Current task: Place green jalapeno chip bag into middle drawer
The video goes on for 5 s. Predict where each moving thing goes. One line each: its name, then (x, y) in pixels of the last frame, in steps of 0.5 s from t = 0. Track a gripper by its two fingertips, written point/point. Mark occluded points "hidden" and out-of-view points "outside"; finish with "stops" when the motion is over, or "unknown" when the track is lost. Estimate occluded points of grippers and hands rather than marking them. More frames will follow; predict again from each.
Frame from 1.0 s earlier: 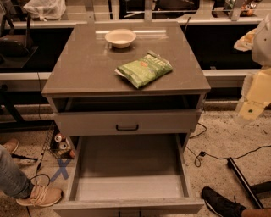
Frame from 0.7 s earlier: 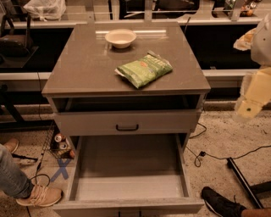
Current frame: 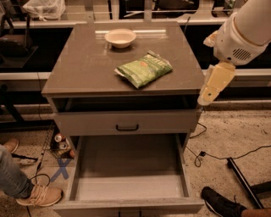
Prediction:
green jalapeno chip bag: (144, 70) (144, 70) (144, 70) (144, 70) (144, 70) (144, 70) (144, 70) (144, 70) (143, 70) (150, 70) (167, 73)
robot gripper with yellow fingers: (203, 103)/(205, 42) (179, 96)/(185, 44) (159, 90)/(169, 46) (148, 89)/(158, 48) (140, 90)/(151, 51) (136, 91)/(146, 53) (134, 93)/(143, 54) (133, 92)/(141, 59) (133, 87)/(140, 68) (143, 77)/(145, 71) (162, 74)/(163, 68)

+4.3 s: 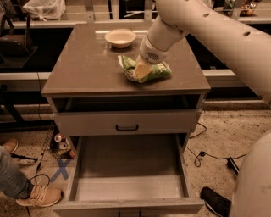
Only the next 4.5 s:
green jalapeno chip bag: (144, 70) (161, 72) (178, 75) (199, 86) (210, 106) (208, 122) (194, 138) (178, 154) (161, 166) (153, 165)
robot gripper with yellow fingers: (136, 78)/(139, 72) (156, 75)/(157, 69) (175, 72)/(176, 66) (196, 80)/(196, 73) (207, 99)/(206, 92) (205, 114)/(204, 107) (191, 131)/(191, 125) (175, 148)/(176, 142) (158, 160)/(160, 154) (150, 159)/(152, 154)

